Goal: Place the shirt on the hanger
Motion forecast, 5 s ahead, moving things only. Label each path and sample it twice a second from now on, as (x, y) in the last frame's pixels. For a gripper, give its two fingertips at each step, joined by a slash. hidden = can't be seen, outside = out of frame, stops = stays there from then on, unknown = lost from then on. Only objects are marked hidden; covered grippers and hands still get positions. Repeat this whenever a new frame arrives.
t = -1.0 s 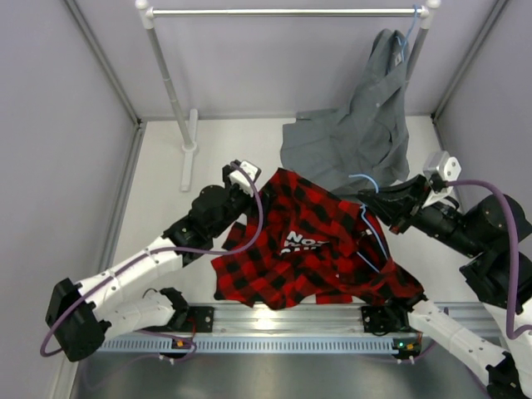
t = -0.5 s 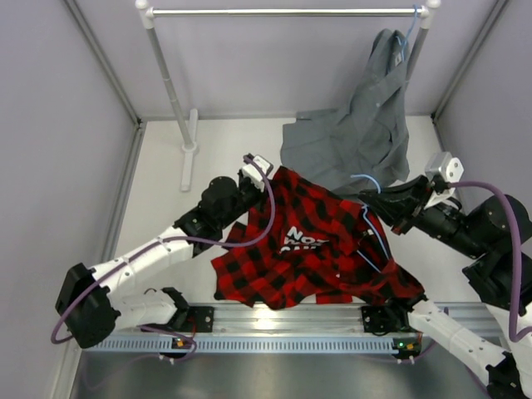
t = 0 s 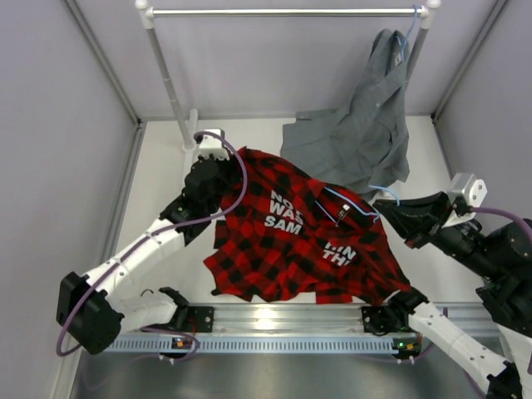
red and black plaid shirt: (298, 234) (299, 235) (302, 240) (303, 248) (303, 253) (304, 255) (304, 255) (302, 251) (301, 249) stops
light blue wire hanger: (356, 211) (350, 211) (350, 210) (355, 223) (353, 230) (350, 232) (347, 224) (331, 212) (325, 210) (323, 210) (330, 197)
robot's left gripper: (235, 157)/(235, 157) (254, 159)/(254, 159) (216, 153)/(247, 156) (306, 162)/(294, 200) (327, 197)/(305, 228) (332, 206)/(323, 222) (321, 216)/(320, 216) (299, 198)/(298, 199) stops
robot's right gripper: (375, 200)/(375, 199) (358, 193)/(359, 192) (358, 190)/(359, 189) (362, 202)/(363, 201) (356, 216)/(356, 215) (353, 217)/(353, 216) (340, 226)/(356, 190) (354, 235)/(372, 210) (345, 235)/(352, 220) (336, 232)/(340, 221) (341, 219)/(341, 218)

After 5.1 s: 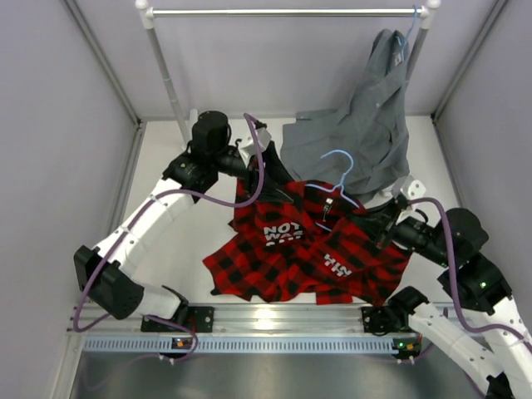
red and black plaid shirt: (302, 244) (306, 233) (290, 201) (274, 165) (281, 162) stops
light blue wire hanger: (333, 193) (339, 171) (302, 102) (279, 44) (289, 37) (291, 45) stops
robot's left gripper: (298, 186)/(293, 199) (249, 112)/(274, 132) (146, 165)/(180, 158) (165, 208)/(198, 205) (163, 210)/(196, 206) (165, 211)/(198, 207) (164, 211)/(197, 207) (151, 212)/(183, 203) (131, 208)/(165, 197) (117, 221)/(153, 211) (118, 221)/(155, 212)
robot's right gripper: (348, 213)/(348, 212) (351, 195)/(352, 194) (290, 125)/(291, 125) (280, 73)/(281, 73) (283, 70)/(284, 70) (289, 71)/(290, 71) (277, 84)/(292, 85) (299, 86)/(338, 85) (417, 179)/(460, 185) (433, 206)/(477, 212) (429, 207)/(474, 212)

